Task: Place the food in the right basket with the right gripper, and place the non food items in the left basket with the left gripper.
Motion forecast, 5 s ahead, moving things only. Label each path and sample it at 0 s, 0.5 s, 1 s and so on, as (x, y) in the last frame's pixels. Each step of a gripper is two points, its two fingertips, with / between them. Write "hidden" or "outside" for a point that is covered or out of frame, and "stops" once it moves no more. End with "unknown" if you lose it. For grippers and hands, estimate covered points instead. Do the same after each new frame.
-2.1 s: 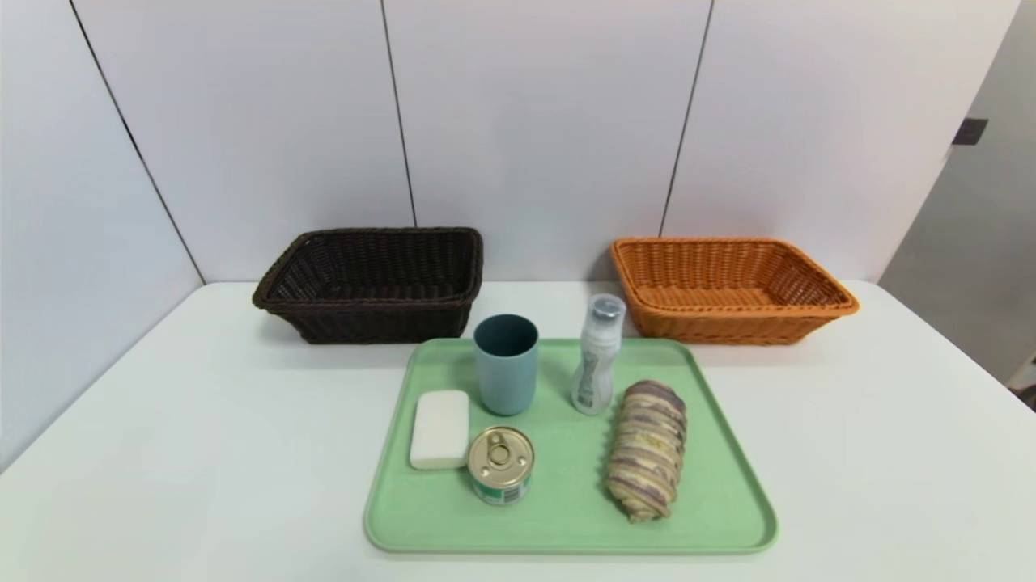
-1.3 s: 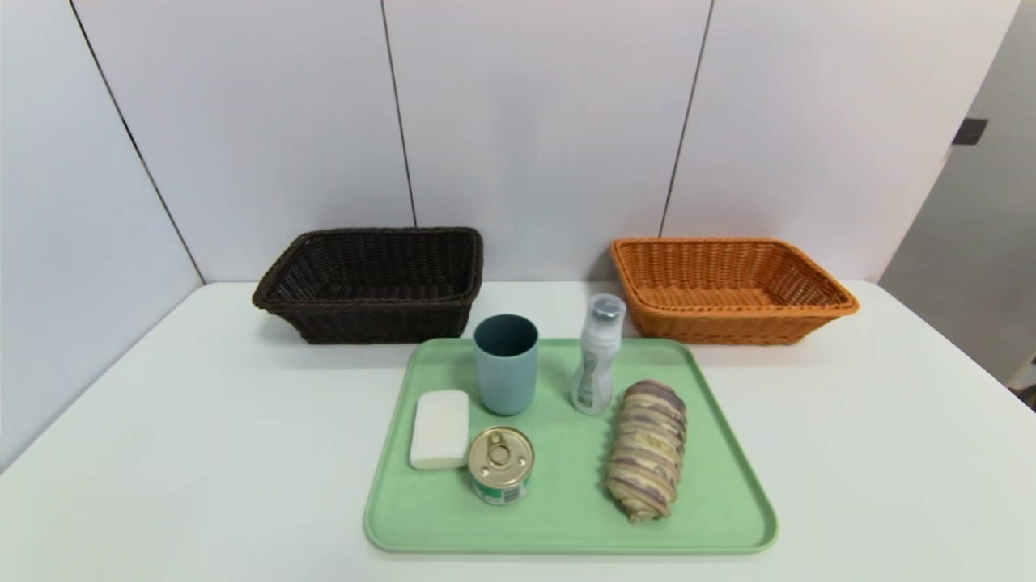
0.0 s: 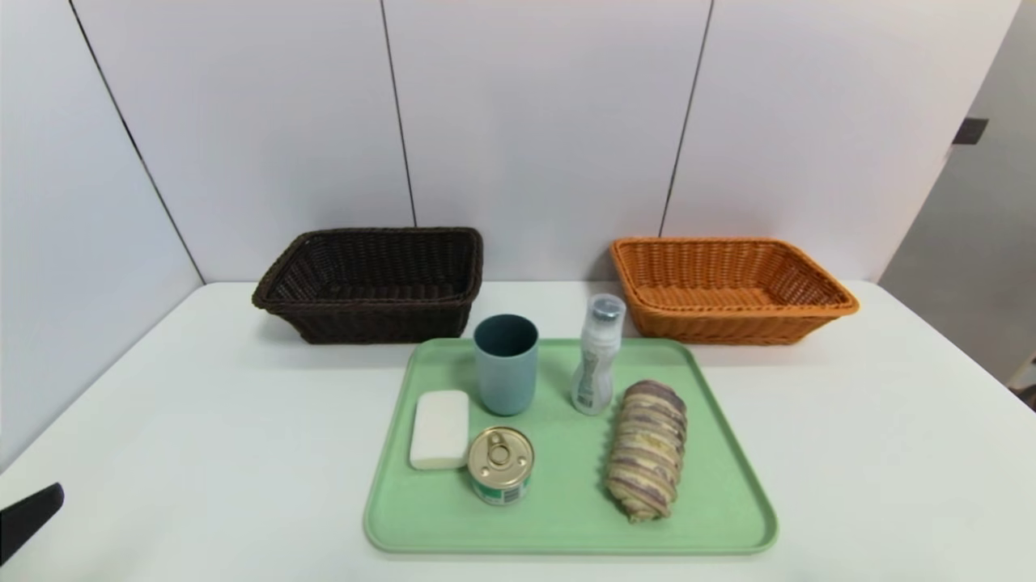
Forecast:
robot's left gripper: outside/(53, 486) (30, 386)/(146, 381) (144, 354)/(242, 356) (239, 362)/(339, 360) (326, 380)/(425, 374) (373, 379)/(468, 369) (393, 398)/(484, 387) (401, 410)/(488, 402) (401, 417)/(486, 411) (402, 419)/(485, 415) (405, 424)/(487, 420)
robot's right gripper: outside outside (972, 381)/outside (866, 389)/(945, 354) (819, 389)/(877, 347) (812, 380)/(865, 336) (811, 396)/(864, 351) (810, 401)/(864, 356) (812, 411)/(865, 364) stops

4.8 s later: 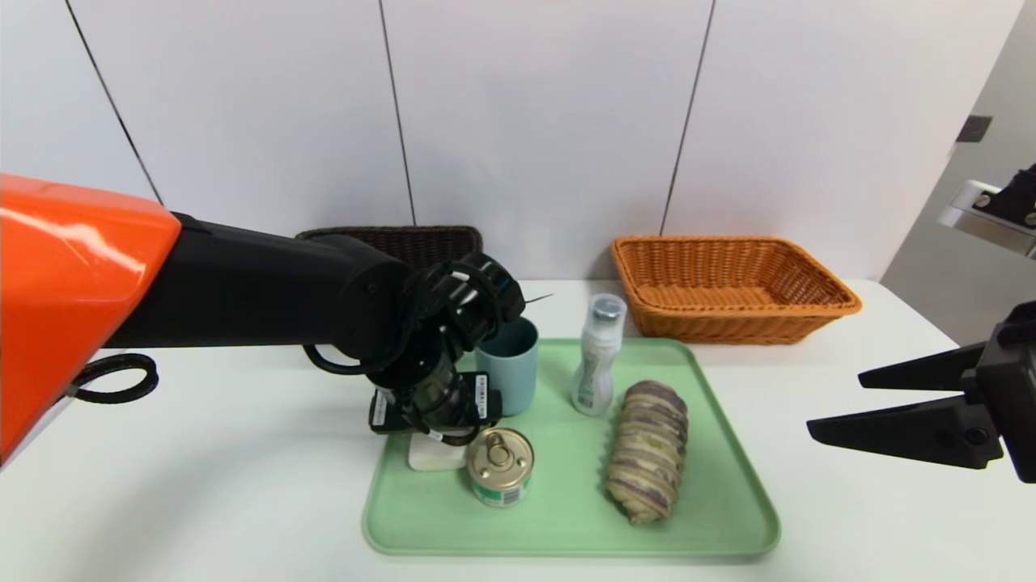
white soap bar: (439, 428) (439, 428) (433, 420) (392, 354) (350, 288) (326, 241) (337, 233) (347, 225) (358, 245) (363, 256) (359, 267)
robot's left gripper: (404, 422)/(487, 419) (414, 425)/(478, 422) (422, 424)/(468, 422) (396, 395)/(445, 392) (337, 315)/(389, 314) (295, 215)/(341, 229) (316, 199)/(351, 223) (330, 208)/(356, 236) (342, 238)/(366, 263) (349, 250)/(372, 274) (351, 250)/(376, 275)

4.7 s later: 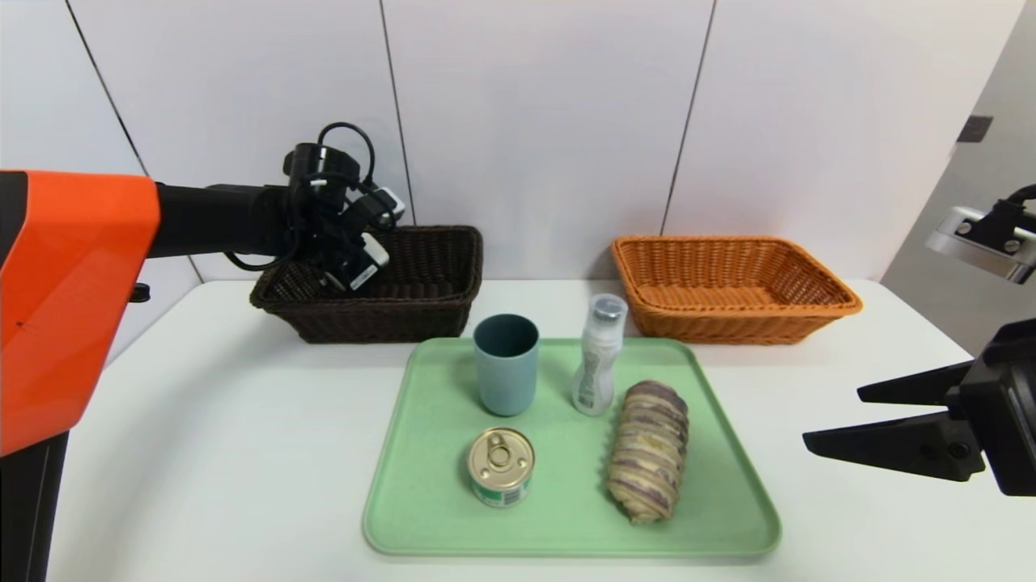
white soap bar: (364, 257) (357, 272) (350, 286) (345, 296) (345, 296) (345, 296) hidden hidden hidden hidden hidden
robot's left gripper: (350, 250)/(373, 273) (349, 248)/(379, 277) (341, 228)/(382, 263) (315, 207)/(376, 229) (296, 214)/(375, 221) (315, 254)/(400, 254) (362, 325)/(425, 357) (432, 349)/(467, 416) (460, 363)/(487, 434) (444, 361)/(470, 422) (455, 348)/(483, 402)
robot's right gripper: (811, 428)/(867, 383) (811, 428)/(867, 383) (813, 427)/(869, 382) (830, 422)/(886, 378) (842, 430)/(898, 383) (846, 429)/(902, 382) (846, 428)/(902, 382) (847, 427)/(903, 381) stops

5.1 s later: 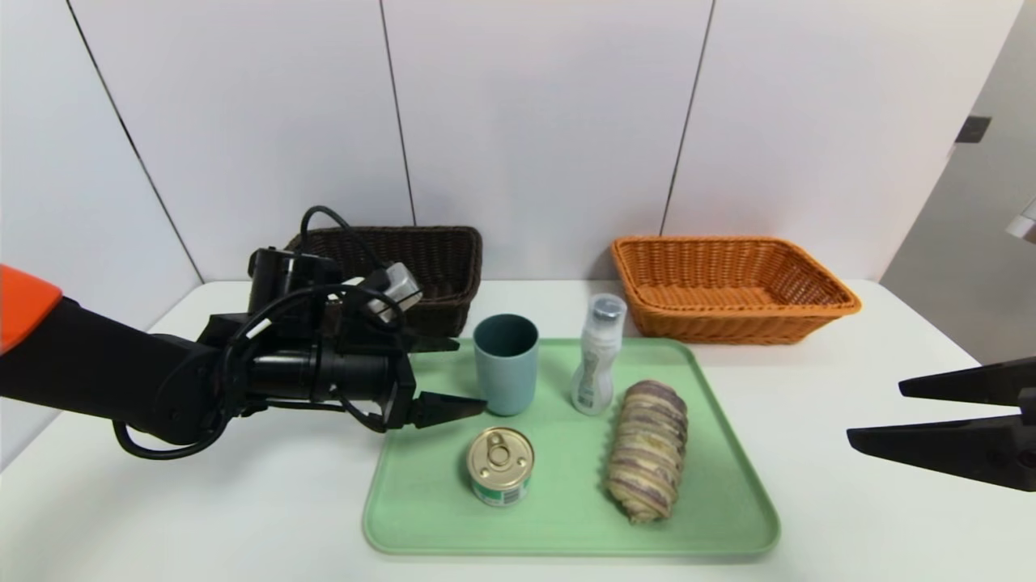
blue plastic cup: (507, 364) (507, 364) (507, 364) (507, 363) (508, 362) (510, 359) (506, 332) (487, 283) (439, 246) (408, 235) (409, 249)
robot's left gripper: (456, 349)/(484, 402) (463, 350)/(491, 399) (473, 340)/(503, 385) (492, 339)/(523, 383) (511, 337)/(544, 380) (518, 341)/(544, 372) (517, 334)/(541, 361) (498, 250)/(533, 270) (437, 208)/(477, 220) (403, 228)/(439, 236) (405, 238)/(439, 245)

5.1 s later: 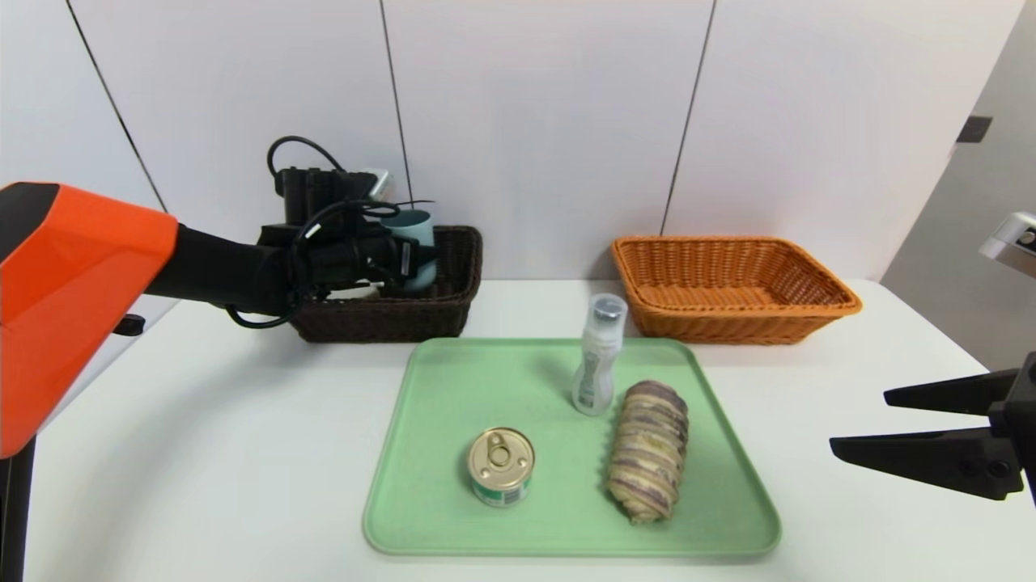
blue plastic cup: (410, 251) (416, 260) (416, 267) stops
robot's left gripper: (406, 241)/(440, 248) (410, 251)/(443, 257) (405, 255)/(448, 263) (386, 231)/(436, 241) (340, 179)/(401, 185) (268, 258)/(340, 264) (203, 386)/(267, 419) (171, 463)/(226, 520) (162, 454)/(220, 506) stops
robot's right gripper: (840, 435)/(896, 388) (835, 435)/(893, 390) (835, 435)/(893, 390) (841, 435)/(898, 390) (867, 434)/(921, 383) (869, 442)/(902, 364) (810, 465)/(816, 351) (666, 496)/(685, 359) (549, 512)/(583, 379) (507, 488)/(553, 384) (488, 484)/(536, 395)

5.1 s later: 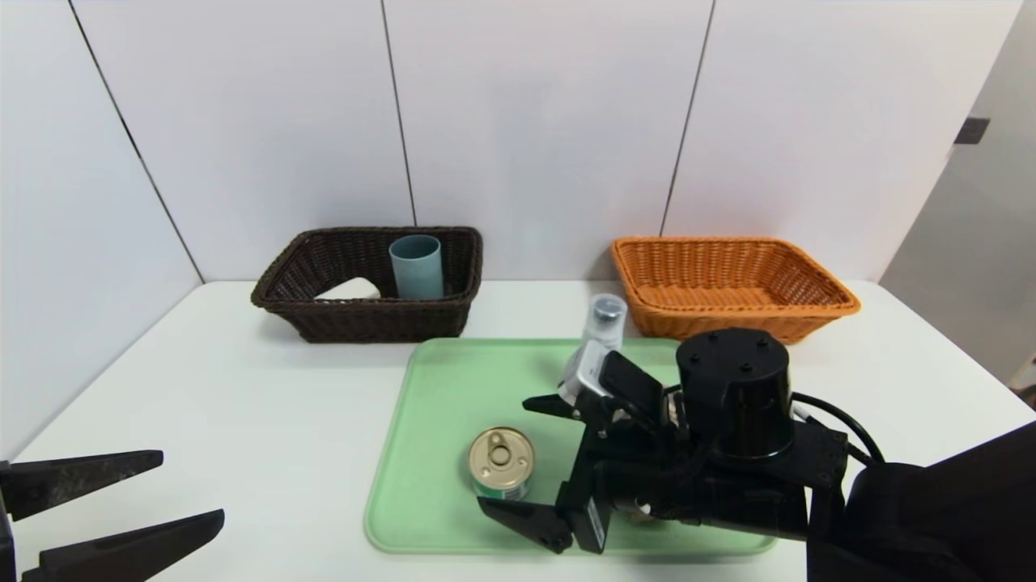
tin can with gold lid: (500, 466) (500, 466) (500, 466) (500, 466) (500, 466) (500, 464) (496, 451) (517, 399) (588, 287) (659, 175) (714, 164)
robot's left gripper: (160, 459)/(218, 508) (158, 459)/(218, 506) (159, 465)/(219, 511) (159, 468)/(218, 515) (159, 471)/(219, 518) (160, 471)/(219, 519) (159, 471)/(219, 518) (158, 468)/(218, 515) (159, 457)/(219, 503) (161, 447)/(221, 490) (173, 413)/(234, 448)
robot's right gripper: (486, 484)/(534, 396) (478, 485)/(528, 405) (476, 482)/(528, 407) (474, 478)/(527, 407) (469, 482)/(521, 411) (475, 475)/(515, 420) (479, 465)/(509, 424) (470, 429)/(503, 385) (489, 314)/(531, 279) (600, 160)/(644, 142) (724, 135)/(768, 124)

